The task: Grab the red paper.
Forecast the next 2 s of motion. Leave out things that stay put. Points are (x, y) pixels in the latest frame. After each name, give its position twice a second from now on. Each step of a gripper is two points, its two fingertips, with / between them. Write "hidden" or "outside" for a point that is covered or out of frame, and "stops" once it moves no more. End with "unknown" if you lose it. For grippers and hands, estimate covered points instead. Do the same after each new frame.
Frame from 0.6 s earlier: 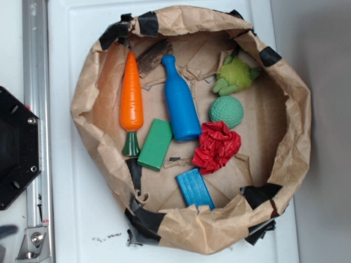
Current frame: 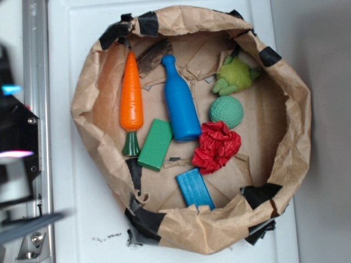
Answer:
robot gripper: (14, 89)/(23, 154) (166, 76)/(173, 135) (214, 101)/(216, 152) (217, 124)/(217, 166) (218, 131)/(218, 164)

